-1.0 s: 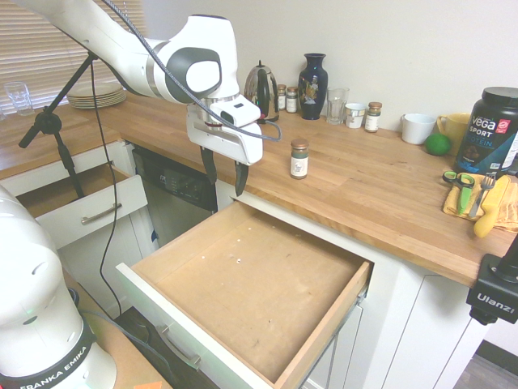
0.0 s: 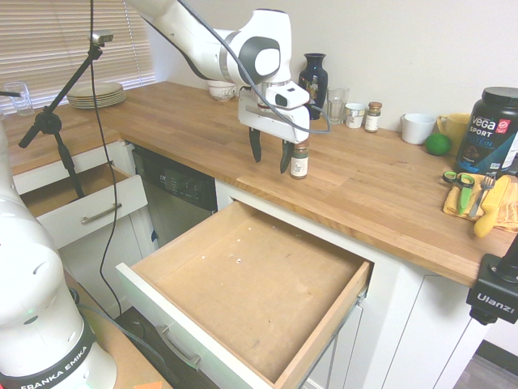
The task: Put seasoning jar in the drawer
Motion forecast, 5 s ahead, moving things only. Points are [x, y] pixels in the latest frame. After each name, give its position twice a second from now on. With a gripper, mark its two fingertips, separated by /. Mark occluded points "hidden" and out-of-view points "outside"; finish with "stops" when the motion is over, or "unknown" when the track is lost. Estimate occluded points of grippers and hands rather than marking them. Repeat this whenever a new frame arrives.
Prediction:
seasoning jar with brown lid: [299, 159] [299, 159] [299, 159] [299, 159] [298, 159] [296, 153] [281, 146] [257, 154] [250, 191] [244, 228] [242, 256]
gripper: [283, 170]/[261, 160] [303, 169]/[281, 159] [310, 172]/[289, 163] [311, 173]/[290, 164] [305, 175]/[292, 169] [304, 173]/[294, 169] [292, 156]/[281, 152] [260, 173]/[249, 167] [243, 199]/[232, 193] [246, 239]/[235, 232] [250, 270]/[239, 263]

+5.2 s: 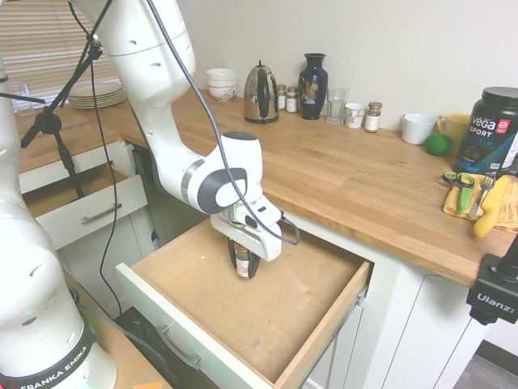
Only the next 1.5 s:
seasoning jar with brown lid: [243, 260] [242, 275] stops
gripper: [251, 275]/[240, 267] [248, 291]/[238, 283] [248, 288]/[238, 280] [254, 284]/[238, 272]

